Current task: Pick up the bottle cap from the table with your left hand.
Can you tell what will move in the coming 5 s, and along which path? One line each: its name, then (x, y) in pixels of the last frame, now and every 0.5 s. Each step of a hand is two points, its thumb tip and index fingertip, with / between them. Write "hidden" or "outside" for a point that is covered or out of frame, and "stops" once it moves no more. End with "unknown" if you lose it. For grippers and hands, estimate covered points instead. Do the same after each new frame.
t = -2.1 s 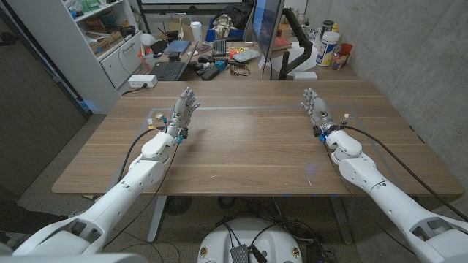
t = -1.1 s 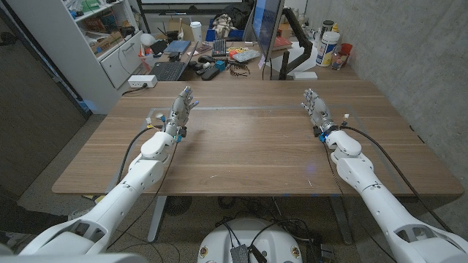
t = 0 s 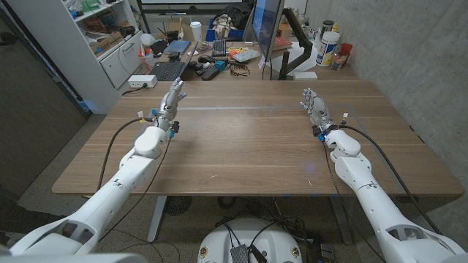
left robot hand: (186, 94)/(179, 78) (182, 86)/(174, 73) (177, 77)/(170, 69) (173, 70)/(165, 64) (170, 67)/(162, 58) (168, 63)/(159, 51) (167, 57)/(156, 44) (162, 54)/(152, 40) (159, 53)/(149, 39) (155, 53)/(147, 38) (153, 56)/(147, 42)

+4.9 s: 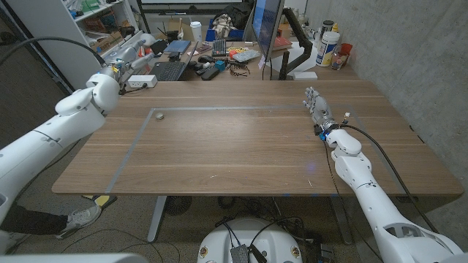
left robot hand: (154, 54)/(146, 40) (150, 63)/(148, 47) (151, 68)/(152, 53) (153, 72)/(152, 63) (154, 80)/(153, 69) (153, 86)/(154, 75) (154, 91)/(156, 80) (156, 95)/(157, 84) (156, 99)/(158, 88) (156, 102)/(159, 91) (157, 106)/(160, 95)

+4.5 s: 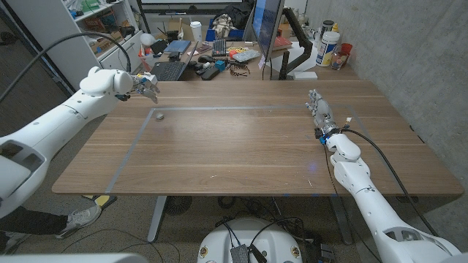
left robot hand: (156, 102)/(159, 91) (157, 106)/(160, 95) (157, 110)/(160, 98) (157, 113)/(160, 102) (158, 116)/(160, 106) (158, 117)/(160, 107) (159, 117)/(162, 110) (159, 118)/(165, 111) stops

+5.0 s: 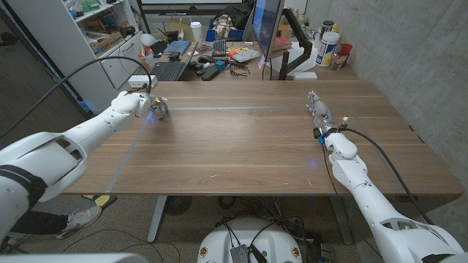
left robot hand: (160, 119)/(167, 113) (159, 119)/(166, 113) (157, 119)/(165, 113) (156, 117)/(164, 111) (154, 113)/(162, 109) (152, 108)/(160, 105) (151, 104)/(159, 101) (150, 100)/(158, 97) (148, 96)/(156, 93) (147, 93)/(155, 89) (146, 89)/(154, 85)

